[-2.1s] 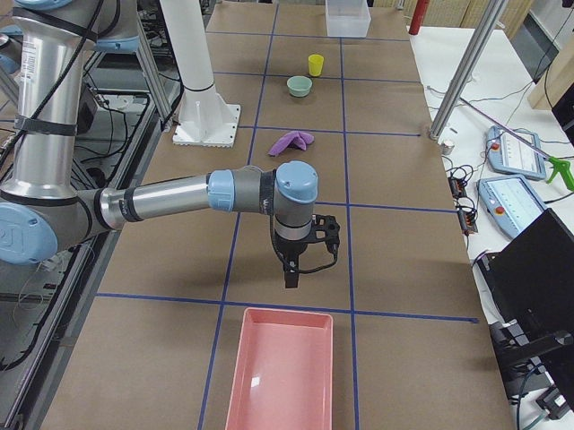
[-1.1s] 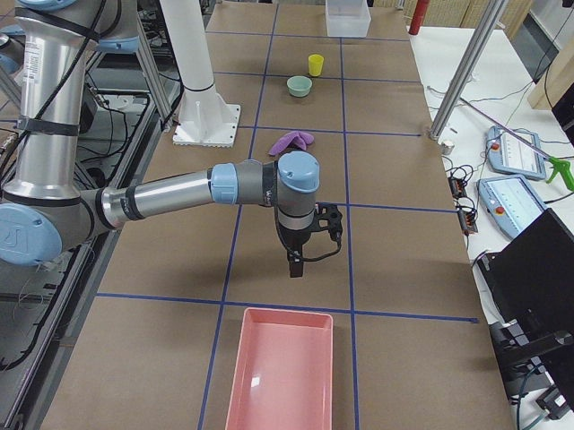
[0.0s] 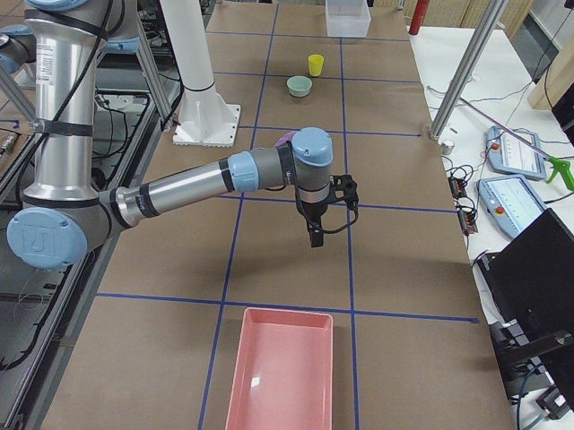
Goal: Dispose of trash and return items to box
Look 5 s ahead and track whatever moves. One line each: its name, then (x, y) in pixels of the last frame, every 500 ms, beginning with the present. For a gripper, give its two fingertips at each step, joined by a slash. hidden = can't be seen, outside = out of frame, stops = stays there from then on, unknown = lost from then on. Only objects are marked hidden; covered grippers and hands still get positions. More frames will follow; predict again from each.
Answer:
yellow cup: (316, 64) (316, 64) (316, 64) (316, 64) (316, 63) (325, 45) (342, 18) (353, 6) (356, 12) (354, 18) (352, 21)
robot's left gripper: outside (323, 15)/(320, 23) (320, 38)/(317, 46) (320, 54)/(318, 60) (316, 61)/(316, 61) (323, 46)/(323, 46) (342, 7)/(342, 7) outside (358, 5)/(358, 6) (354, 12)/(353, 13) (359, 3)/(356, 9)
robot's right gripper: (309, 218)/(315, 246) (312, 185)/(316, 208) (313, 174)/(316, 194) (314, 170)/(316, 190) (313, 169)/(316, 189) (315, 166)/(318, 186) (317, 160)/(321, 179) stops

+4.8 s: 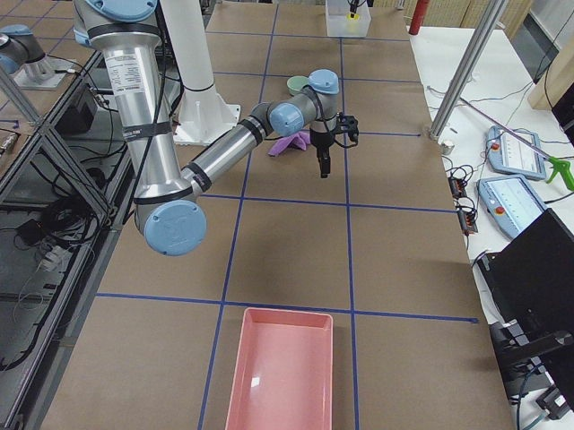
pale green bowl: (300, 86) (300, 86) (300, 86) (300, 86) (300, 87) (300, 87) (301, 85) (316, 53) (332, 21) (341, 6) (345, 1)
robot's left gripper: (355, 10)/(353, 13) outside/(361, 0) outside/(354, 7) (330, 39)/(329, 46) (311, 68)/(310, 77) (302, 81)/(301, 87) (302, 82)/(302, 83) (316, 57)/(316, 57) (333, 16)/(332, 16) outside outside
robot's right gripper: (320, 158)/(324, 177) (320, 158)/(324, 177) (320, 160)/(324, 179) (320, 161)/(324, 180) (320, 160)/(322, 178) (320, 161)/(322, 179) (320, 160)/(322, 179) (322, 153)/(325, 172) (320, 136)/(322, 154) (312, 122)/(311, 139) (305, 121)/(304, 137)

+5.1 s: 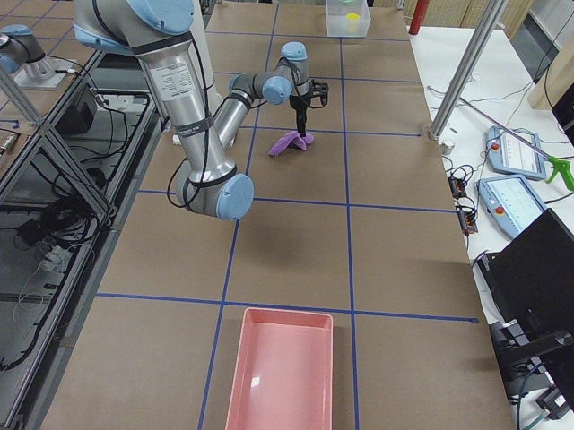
pale green bowl: (345, 1) (343, 7) (342, 11) stops
purple cloth: (291, 142) (291, 142) (291, 142) (292, 142) (293, 143) (306, 141) (324, 169) (337, 212) (334, 294) (320, 337) (297, 351)
robot's left gripper: outside outside outside/(344, 1) outside/(344, 3) outside/(344, 3) outside outside outside stops
robot's right gripper: (304, 121)/(304, 137) (298, 126)/(297, 141) (294, 127)/(295, 141) (297, 128)/(297, 142) (299, 134)/(299, 136) (309, 128)/(309, 129) (331, 145)/(331, 145) (348, 189)/(349, 190) (357, 273)/(357, 274) (302, 345)/(302, 346) (285, 341)/(287, 350)

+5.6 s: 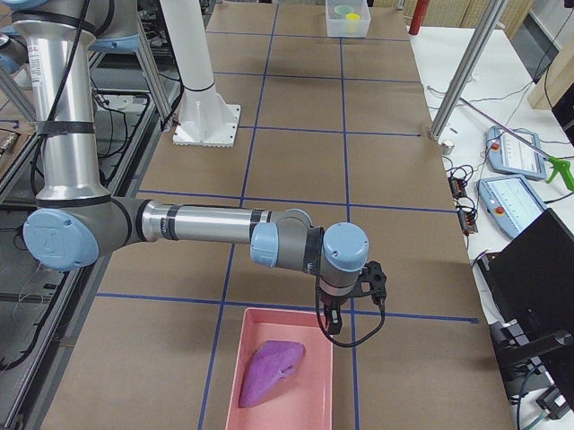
robot's right gripper: (326, 290)/(330, 325) (331, 278)/(331, 311) (315, 285)/(314, 318) (311, 296)/(312, 329) (316, 287)/(319, 320) (317, 284)/(320, 316) (318, 281)/(321, 313) (318, 279)/(322, 311) (319, 278)/(323, 310) stops

